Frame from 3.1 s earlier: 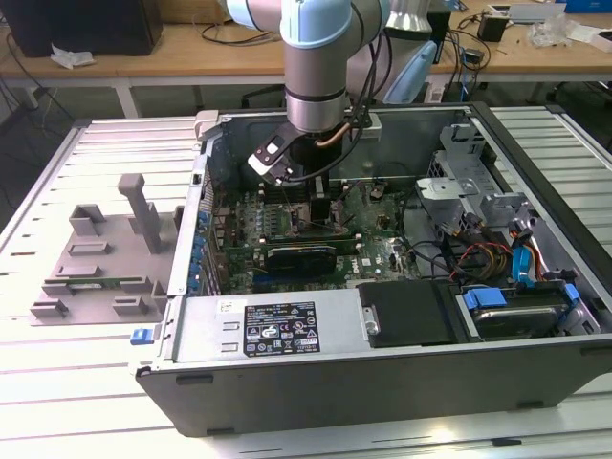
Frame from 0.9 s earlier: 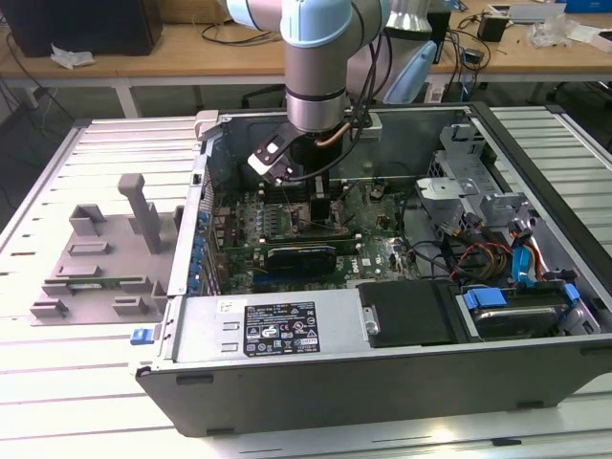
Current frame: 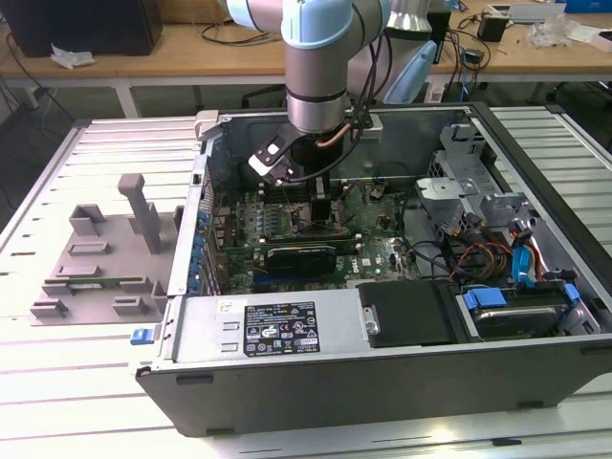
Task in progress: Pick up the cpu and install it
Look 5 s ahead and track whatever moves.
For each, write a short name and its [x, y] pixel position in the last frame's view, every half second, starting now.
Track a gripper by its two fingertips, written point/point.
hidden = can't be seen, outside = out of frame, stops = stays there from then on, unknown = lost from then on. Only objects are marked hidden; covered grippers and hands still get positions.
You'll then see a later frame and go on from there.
gripper: [318, 228]/[315, 210] [318, 228]/[315, 210] [318, 229]/[315, 208] [318, 228]/[315, 207] [318, 224]/[315, 203] [318, 223]/[316, 201] [318, 219]/[316, 206] [317, 213]/[317, 213] [317, 213]/[317, 212] [316, 216]/[316, 216] [316, 218]/[316, 218]

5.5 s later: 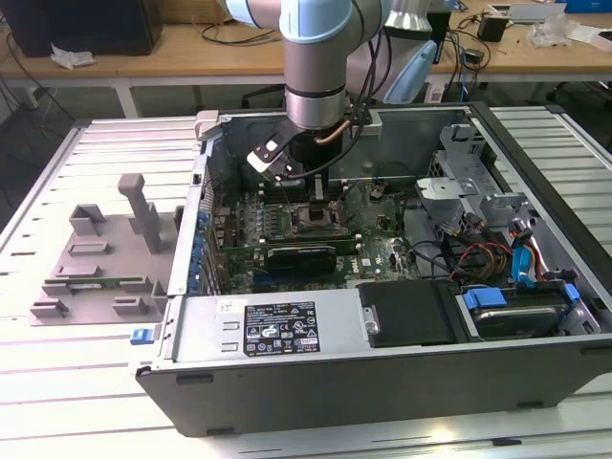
gripper: [316, 219]/[316, 218] [316, 219]/[316, 218] [316, 211]/[316, 210] [317, 197]/[317, 197] [317, 189]/[317, 189] [317, 189]/[317, 189] [317, 189]/[317, 189] [317, 188]/[317, 188] [318, 186]/[318, 186] [327, 186]/[327, 186] [335, 186]/[335, 185]

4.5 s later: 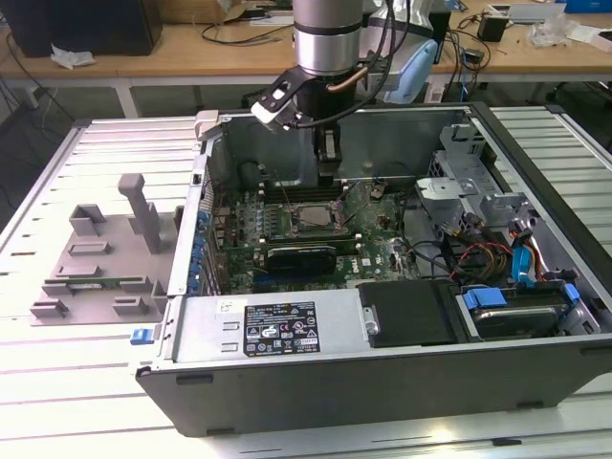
gripper: [327, 186]/[327, 186] [335, 186]/[335, 185] [347, 185]/[347, 185] [359, 185]/[359, 185] [375, 185]/[375, 185] [381, 188]/[381, 188] [380, 195]/[380, 195] [377, 198]/[377, 198] [372, 198]/[372, 197] [368, 197]/[368, 197] [361, 197]/[361, 197]

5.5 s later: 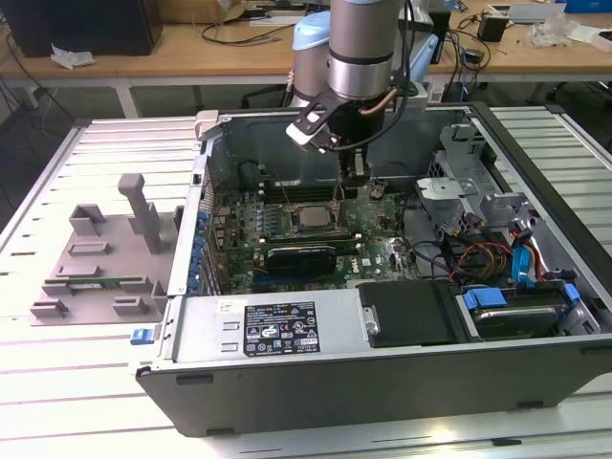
metal CPU socket retention frame: [337, 199] [330, 205] [323, 211] [316, 217] stops
gripper: [349, 198]/[349, 197] [346, 198]/[346, 198] [346, 198]/[346, 198] [339, 199]/[339, 199] [332, 203]/[332, 203] [320, 206]/[320, 205] stops

